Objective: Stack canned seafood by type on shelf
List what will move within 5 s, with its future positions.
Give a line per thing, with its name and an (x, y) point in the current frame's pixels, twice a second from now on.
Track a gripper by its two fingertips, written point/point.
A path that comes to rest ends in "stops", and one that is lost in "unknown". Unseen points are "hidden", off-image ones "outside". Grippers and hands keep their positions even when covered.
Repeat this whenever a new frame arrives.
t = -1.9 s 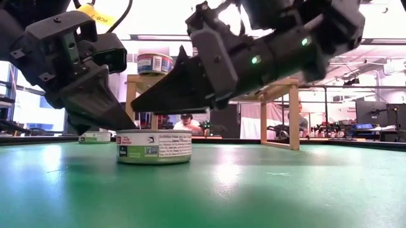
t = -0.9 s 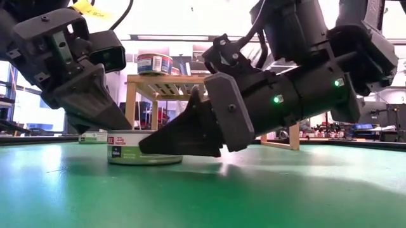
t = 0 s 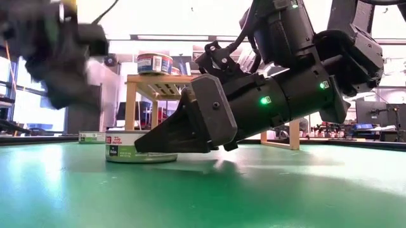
green and white tuna can: (141, 146) (147, 147) (151, 146) (166, 135) (182, 137) (191, 149) (185, 149) (179, 149) (168, 148) (157, 144) (152, 139)
robot's left gripper: (105, 109)/(105, 109) (126, 153)/(126, 153) (140, 153)/(140, 153) (135, 154)/(135, 154) (132, 155)/(132, 155) (153, 112)/(153, 112) (152, 115)/(152, 115) (149, 119)/(149, 119) (146, 129)/(146, 129) (153, 145)/(153, 145) (151, 148)/(151, 148)
robot's right gripper: (137, 147)/(163, 150) (139, 148)/(165, 150) (139, 144)/(166, 150) (158, 143)/(186, 151) (187, 103)/(211, 110) (213, 160)/(223, 161) (201, 153)/(211, 156) (185, 133)/(199, 136) (170, 158)/(187, 151) (149, 149)/(172, 146) (150, 140)/(170, 152)

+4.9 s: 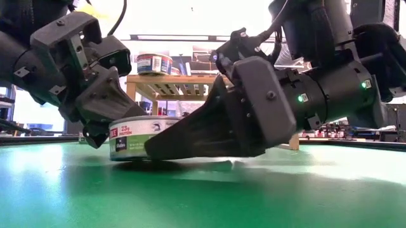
green and white tuna can: (150, 138) (160, 141) (159, 143) (139, 148) (124, 149) (122, 149) (122, 149) (121, 149) (119, 146) (134, 138) (148, 129)
robot's left gripper: (152, 147)/(152, 147) (151, 149)/(151, 149) (151, 149)/(151, 149) (152, 145)/(152, 145) (157, 114)/(157, 114) (112, 90)/(112, 90) (71, 135)/(71, 135) (93, 147)/(93, 146) (118, 142)/(118, 142) (65, 119)/(65, 119) (48, 157)/(48, 157)
robot's right gripper: (144, 139)/(165, 147) (169, 142)/(181, 155) (166, 123)/(181, 140) (138, 144)/(161, 151) (121, 158)/(149, 161) (129, 167)/(149, 167) (127, 159)/(145, 159) (108, 148)/(138, 149) (102, 149)/(132, 152) (103, 155)/(132, 158) (106, 149)/(136, 152)

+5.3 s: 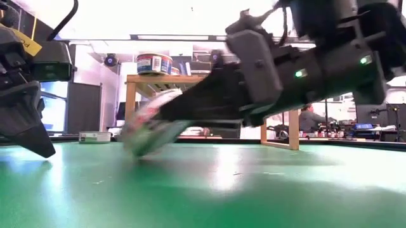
green and white tuna can: (157, 124) (176, 148) (163, 148) (158, 147) (158, 146) (157, 145) (153, 141) (152, 138) (148, 142) (138, 149) (138, 149)
robot's left gripper: (52, 155)/(52, 155) (94, 144)/(94, 144) (118, 160)/(118, 160) (127, 157)/(127, 157) (128, 156)/(128, 156) (127, 155)/(127, 155) (118, 143)/(118, 143) (144, 104)/(144, 104) (141, 114)/(141, 114) (117, 122)/(117, 122) (120, 136)/(120, 136)
robot's right gripper: (154, 112)/(175, 124) (194, 127)/(201, 137) (173, 137)/(185, 134) (158, 151)/(173, 143) (145, 145)/(167, 144) (145, 135)/(165, 149) (157, 158)/(170, 167) (152, 149)/(168, 163) (151, 145)/(167, 155) (159, 157)/(171, 163) (148, 156)/(163, 161)

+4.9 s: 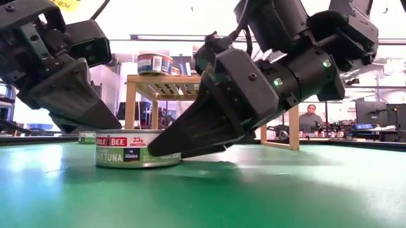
green and white tuna can: (138, 149) (141, 149) (144, 148) (145, 148) (145, 148) (144, 148) (146, 148) (146, 148) (144, 147) (124, 148) (116, 147)
robot's left gripper: (119, 135)/(119, 135) (121, 136)/(121, 136) (119, 136)/(119, 136) (119, 136)/(119, 136) (119, 136)/(119, 136) (121, 137)/(121, 137) (121, 137)/(121, 137) (121, 138)/(121, 138) (121, 138)/(121, 138) (120, 142)/(120, 142) (136, 136)/(136, 136)
robot's right gripper: (151, 153)/(166, 162) (153, 156)/(166, 152) (167, 137)/(181, 135) (143, 99)/(158, 116) (141, 128)/(155, 133) (148, 131)/(149, 134) (161, 127)/(161, 133) (178, 99)/(183, 104) (158, 150)/(171, 148) (115, 147)/(142, 147) (109, 147)/(137, 153)

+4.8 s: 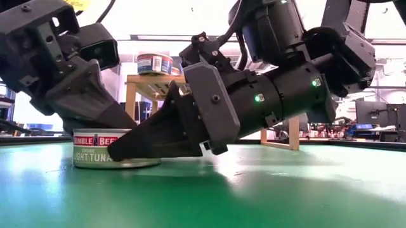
green and white tuna can: (117, 148) (114, 146) (145, 131) (167, 123) (177, 122) (191, 123) (214, 155) (207, 154) (201, 153) (199, 153) (189, 153)
robot's left gripper: (129, 151)/(129, 151) (129, 75)/(129, 75) (96, 112)/(96, 112) (114, 135)/(114, 135) (147, 117)/(147, 117) (188, 85)/(188, 85) (190, 86)/(190, 86) (164, 99)/(164, 99) (161, 117)/(161, 117) (159, 130)/(159, 130) (172, 154)/(172, 154)
robot's right gripper: (109, 148)/(137, 153) (110, 148)/(138, 154) (140, 116)/(162, 126) (177, 117)/(189, 127) (208, 103)/(210, 112) (222, 87)/(215, 102) (281, 107)/(273, 127) (315, 93)/(276, 135) (263, 119)/(244, 145) (211, 145)/(215, 146) (177, 151)/(194, 146)

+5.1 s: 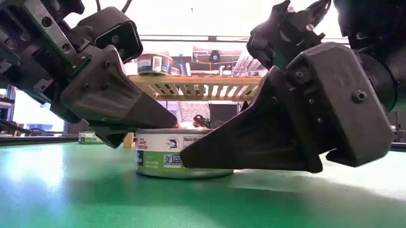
green and white tuna can: (186, 153) (185, 152) (195, 148) (229, 90) (253, 47) (250, 65) (255, 69) (259, 70) (256, 72) (255, 73) (261, 72)
robot's left gripper: (174, 156)/(174, 156) (176, 158)/(176, 158) (172, 74)/(172, 74) (135, 81)/(135, 81) (144, 118)/(144, 118) (188, 100)/(188, 100) (210, 55)/(210, 55) (245, 47)/(245, 47) (255, 72)/(255, 72) (248, 82)/(248, 82) (262, 69)/(262, 69)
robot's right gripper: (175, 150)/(192, 147) (164, 155)/(187, 156) (172, 153)/(194, 155) (217, 92)/(233, 102) (246, 46)/(259, 50) (243, 70)/(255, 71) (250, 78)/(263, 84) (254, 75)/(266, 80) (251, 76)/(262, 80) (271, 71)/(282, 77) (270, 49)/(278, 60)

